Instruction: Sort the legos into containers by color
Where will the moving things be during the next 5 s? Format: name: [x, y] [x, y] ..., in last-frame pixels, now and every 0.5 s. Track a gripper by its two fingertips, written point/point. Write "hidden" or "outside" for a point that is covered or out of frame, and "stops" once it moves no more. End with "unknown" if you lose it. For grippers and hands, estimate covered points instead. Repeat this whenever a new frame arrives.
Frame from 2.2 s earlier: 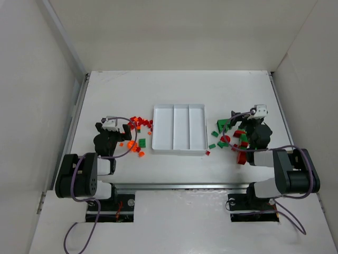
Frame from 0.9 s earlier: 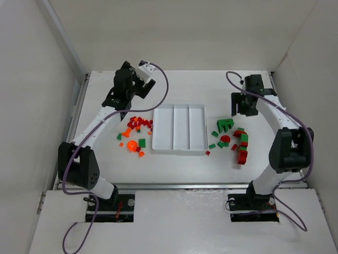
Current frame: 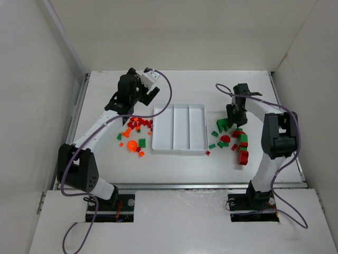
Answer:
green square studded brick: [230, 122] [230, 119] [228, 118] [226, 116] [222, 113] [220, 112] [219, 112] [219, 112] [219, 112] [223, 111] [225, 110]
green rounded brick: [230, 125] [231, 122] [229, 121] [226, 120] [223, 118] [220, 116] [220, 115] [220, 115] [220, 115] [225, 112] [226, 111]
long thin green plate: [223, 121] [223, 119] [222, 118] [220, 115] [217, 112] [216, 115] [216, 116] [216, 116] [216, 117] [219, 127] [221, 136]
green square block: [222, 123] [223, 122] [222, 120] [219, 118] [215, 114] [216, 118] [216, 119] [217, 119] [217, 119] [218, 130] [219, 139]
green oblong brick: [219, 126] [221, 124] [219, 123] [216, 120] [213, 116] [214, 120] [216, 122] [216, 122] [215, 122] [216, 129] [216, 137]
small green brick: [214, 134] [214, 134] [214, 134] [214, 134] [214, 134] [214, 134] [214, 134] [214, 134] [214, 134] [212, 139] [211, 143]
small green brick: [226, 144] [226, 144] [226, 144] [226, 144] [226, 144] [226, 144] [226, 144] [226, 144] [226, 144] [228, 147] [230, 151]
robot's left gripper: [134, 79]/[150, 92] [133, 80]/[150, 93] [134, 82]/[150, 94] [134, 81]/[150, 94] [134, 82]/[150, 95] [136, 84]/[152, 97] [158, 84]/[167, 102] [158, 85]/[168, 103] [157, 85]/[167, 103] stops
robot's right gripper: [230, 127]/[237, 127] [232, 125]/[234, 125] [229, 124]/[236, 123] [224, 120]/[231, 118] [223, 117]/[228, 115] [223, 114]/[227, 112] [222, 104]/[231, 102] [208, 113]/[223, 115] [213, 115]/[224, 117] [218, 117]/[218, 117] [216, 117]/[221, 117]

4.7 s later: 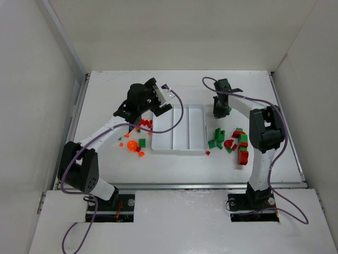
green square studded brick: [226, 110] [225, 110] [225, 109] [225, 108] [213, 105] [202, 102] [191, 107] [185, 113] [185, 114] [183, 115] [182, 105]
green rounded brick: [229, 110] [224, 112] [224, 112] [224, 112] [211, 108] [198, 104] [187, 109] [181, 116] [181, 118] hidden [177, 103]
robot's left gripper: [156, 86]/[166, 104] [155, 87]/[166, 105] [155, 88]/[166, 106] [155, 88]/[165, 105] [158, 88]/[167, 106] [177, 77]/[178, 99] [184, 94]/[177, 111] [183, 109]/[179, 116] [182, 113]/[179, 118] [182, 112]/[179, 117] [178, 101]/[177, 107]
robot's right gripper: [217, 118]/[218, 118] [216, 112]/[228, 113] [220, 106]/[233, 108] [222, 109]/[231, 109] [221, 100]/[230, 100] [194, 96]/[199, 91] [185, 113]/[187, 108] [179, 118]/[181, 113] [177, 119]/[178, 114] [176, 122]/[179, 114] [184, 105]/[189, 100]

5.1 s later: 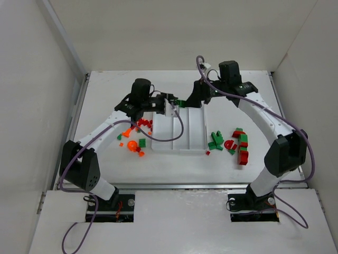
green square studded brick: [182, 104] [182, 99] [181, 100] [181, 101] [181, 101] [181, 102] [182, 102] [194, 106] [196, 118] stops
green rounded brick: [177, 103] [176, 98] [176, 99] [176, 100] [176, 100] [176, 101] [174, 99] [171, 91] [170, 91] [183, 106] [196, 124]
robot's left gripper: [178, 99]/[178, 106] [177, 96]/[178, 103] [176, 97]/[177, 104] [176, 98]/[176, 104] [176, 98]/[177, 105] [178, 99]/[178, 106] [178, 99]/[178, 105] [173, 86]/[176, 91] [172, 87]/[175, 92] [193, 106]/[195, 112] [202, 115]/[203, 132]
robot's right gripper: [183, 105]/[188, 100] [181, 103]/[184, 102] [179, 103]/[182, 103] [180, 102]/[181, 101] [180, 101]/[181, 101] [179, 102]/[179, 102] [180, 102]/[181, 102] [197, 107]/[198, 107] [196, 115]/[207, 115] [213, 98]/[225, 100] [215, 104]/[227, 105]

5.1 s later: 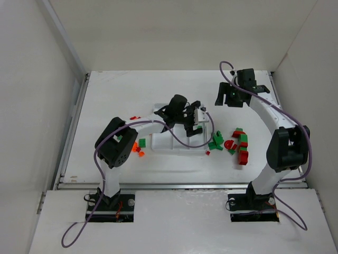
long thin green plate: [220, 136] [220, 136] [220, 136] [220, 136] [220, 136] [220, 136] [219, 137] [220, 131] [212, 112] [200, 99] [196, 98]
green square block: [218, 140] [218, 140] [218, 140] [218, 140] [218, 140] [219, 140] [218, 141] [217, 135] [209, 116] [197, 102] [193, 100]
green oblong brick: [215, 138] [215, 138] [215, 138] [215, 138] [215, 138] [215, 139] [214, 139] [214, 131] [206, 112] [194, 97] [191, 95]
small flat green tile: [212, 148] [212, 148] [212, 148] [212, 148] [212, 148] [212, 148] [212, 149] [213, 153] stops
robot's left gripper: [201, 114]/[202, 132] [190, 96]/[198, 114] [163, 88]/[177, 102] [160, 94]/[174, 107] [155, 89]/[171, 100] [155, 97]/[171, 108] [154, 93]/[170, 105] [158, 97]/[172, 110] [180, 88]/[191, 101] [188, 91]/[196, 102] [190, 92]/[197, 104]
robot's right gripper: [216, 104]/[228, 105] [218, 117]/[230, 118] [216, 124]/[222, 125] [215, 124]/[223, 125] [216, 129]/[223, 129] [216, 132]/[222, 132] [217, 134]/[222, 134] [218, 133]/[220, 133] [211, 93]/[213, 93] [201, 93]/[204, 93] [198, 91]/[200, 91]

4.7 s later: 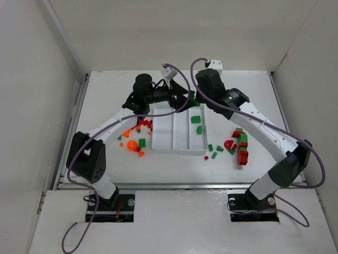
long thin green plate: [198, 99] [195, 97] [194, 96] [199, 103] [201, 112] [197, 122] [195, 128] stops
green square block: [195, 102] [192, 99] [191, 97] [186, 94] [180, 91] [177, 93] [180, 101] [183, 110] stops
green oblong brick: [192, 97] [190, 94] [189, 93] [182, 90] [177, 88] [174, 90] [179, 97] [183, 107] [182, 109] stops
robot's left gripper: [188, 91]/[196, 103] [190, 94]/[196, 103] [191, 96]/[194, 100] [182, 92]/[186, 95] [178, 93]/[182, 95] [175, 94]/[179, 97] [181, 102]/[183, 108] [185, 111]/[184, 117] [185, 112]/[184, 118] [184, 110]/[183, 119] [185, 108]/[182, 123]
robot's right gripper: [199, 93]/[201, 93] [197, 89]/[199, 89] [196, 89]/[198, 89] [210, 100]/[212, 101] [201, 107]/[202, 107] [193, 112]/[204, 112] [193, 100]/[202, 92] [187, 115]/[191, 104] [181, 116]/[183, 109] [181, 114]/[182, 109] [182, 113]/[183, 107]

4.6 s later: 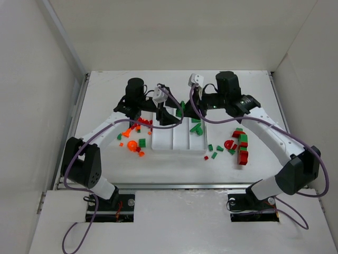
green square block: [182, 111] [183, 112] [184, 113] [185, 115] [197, 124] [200, 136] [201, 141] stops
robot's left gripper: [184, 109]/[183, 121] [185, 108]/[183, 120] [185, 107]/[184, 115] [185, 108]/[185, 113] [181, 104]/[182, 109] [180, 102]/[181, 107] [178, 101]/[180, 106] [179, 102]/[181, 107] [180, 103]/[182, 108] [180, 104]/[182, 109] [177, 99]/[184, 116]
robot's right gripper: [181, 114]/[182, 108] [182, 114]/[184, 108] [183, 118]/[185, 112] [183, 118]/[185, 112] [196, 127]/[199, 123] [196, 136]/[201, 130] [192, 118]/[201, 109] [183, 100]/[190, 96] [175, 103]/[182, 100] [176, 105]/[178, 104] [175, 107]/[177, 106]

